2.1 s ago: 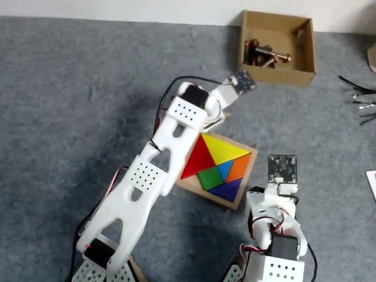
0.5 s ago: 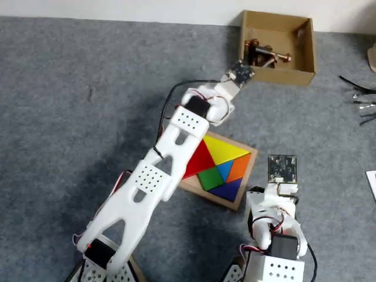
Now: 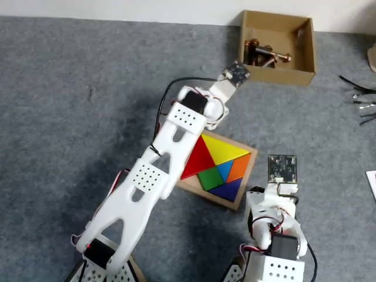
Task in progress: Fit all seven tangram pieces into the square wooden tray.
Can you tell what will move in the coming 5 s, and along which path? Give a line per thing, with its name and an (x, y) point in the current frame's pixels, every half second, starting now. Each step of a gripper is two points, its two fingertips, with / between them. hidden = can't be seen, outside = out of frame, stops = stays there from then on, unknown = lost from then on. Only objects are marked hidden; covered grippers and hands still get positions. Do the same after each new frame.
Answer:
left gripper: (203, 113)/(211, 122) (201, 116)/(209, 124) (194, 119)/(202, 127) (191, 120)/(199, 129) (184, 118)/(192, 126) (178, 116)/(186, 123) (172, 113)/(181, 120) (169, 108)/(179, 114) (170, 100)/(180, 107) (175, 96)/(185, 104) (174, 109)/(183, 118)

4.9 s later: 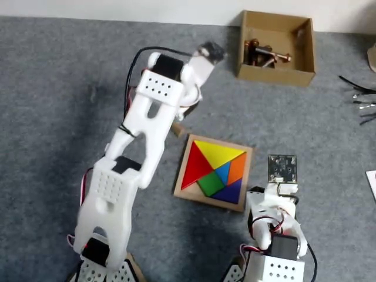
small tan triangle piece: (179, 129) hidden hidden hidden hidden hidden hidden (168, 134) hidden hidden hidden
left gripper: (174, 107)/(184, 116) (174, 114)/(178, 126) (174, 120)/(173, 134) (175, 119)/(176, 132) (173, 120)/(174, 133) (171, 121)/(173, 134) (166, 120)/(168, 133) (155, 118)/(157, 130) (162, 122)/(168, 137) (168, 125)/(176, 144) (170, 126)/(178, 149)

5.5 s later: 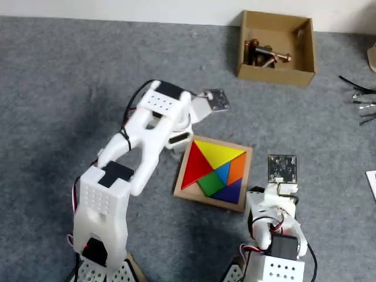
left gripper: (171, 127)/(179, 153) (166, 123)/(173, 145) (166, 121)/(174, 150) (166, 119)/(176, 153) (158, 118)/(169, 149) (149, 116)/(161, 147) (148, 115)/(162, 145) (148, 115)/(161, 137) (147, 116)/(152, 126) (149, 121)/(154, 133) (167, 138)/(170, 150)

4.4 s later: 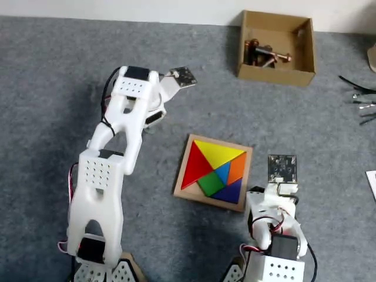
left gripper: (145, 118)/(150, 129) (163, 135)/(167, 147) (181, 152)/(183, 164) (191, 168)/(192, 180) (188, 183)/(189, 194) (193, 184)/(193, 197) (192, 185)/(190, 197) (192, 184)/(190, 196) (191, 183)/(189, 196) (190, 182)/(189, 194) (188, 180)/(187, 193)

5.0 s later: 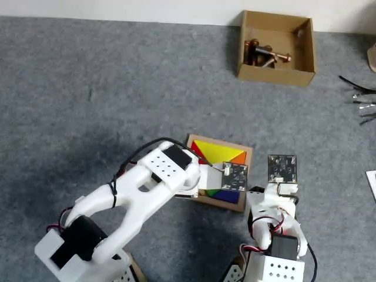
left gripper: (188, 180)/(187, 193) (187, 181)/(188, 193) (185, 181)/(189, 193) (184, 181)/(191, 193) (184, 179)/(193, 191) (181, 176)/(190, 187) (161, 171)/(171, 180) (133, 166)/(144, 172) (104, 161)/(117, 165) (94, 171)/(107, 173) (96, 192)/(108, 193)
right gripper: (266, 203)/(273, 203) (266, 203)/(273, 203) (266, 203)/(273, 203) (266, 203)/(273, 203) (266, 203)/(273, 203) (266, 203)/(273, 203) (265, 204)/(272, 205) (265, 206)/(272, 207) (265, 209)/(272, 210) stops

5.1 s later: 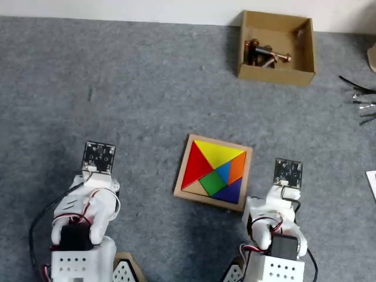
left gripper: (98, 193)/(109, 195) (99, 198)/(108, 199) (100, 201)/(107, 203) stops

